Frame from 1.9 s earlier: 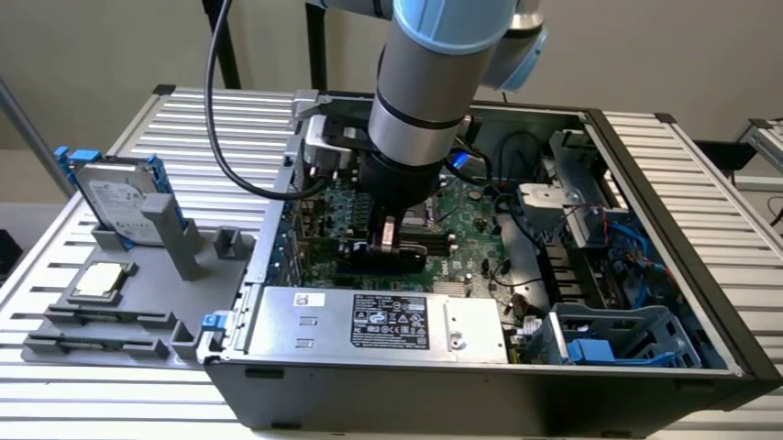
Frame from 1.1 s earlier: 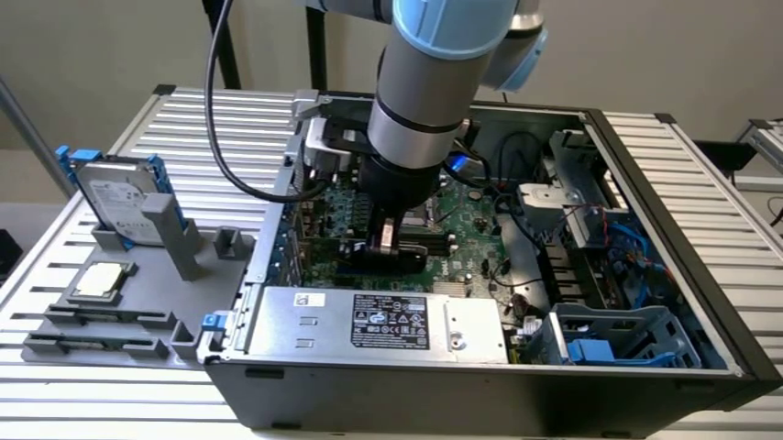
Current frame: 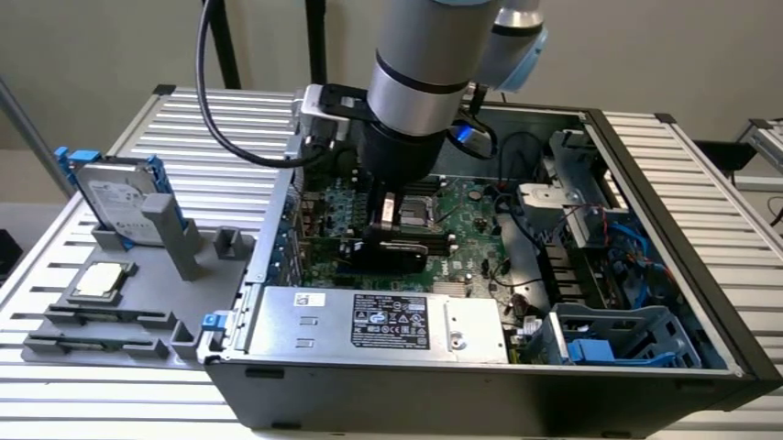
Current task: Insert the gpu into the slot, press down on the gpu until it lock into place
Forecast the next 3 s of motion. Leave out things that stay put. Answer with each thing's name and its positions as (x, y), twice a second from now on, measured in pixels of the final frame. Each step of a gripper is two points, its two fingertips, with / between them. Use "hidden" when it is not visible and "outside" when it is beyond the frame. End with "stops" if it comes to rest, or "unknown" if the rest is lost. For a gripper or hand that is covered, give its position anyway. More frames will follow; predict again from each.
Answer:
gripper: (381, 217)/(380, 232) (377, 219)/(377, 221) (373, 223)/(373, 224) (376, 226)/(376, 227) (378, 230)/(378, 230) stops

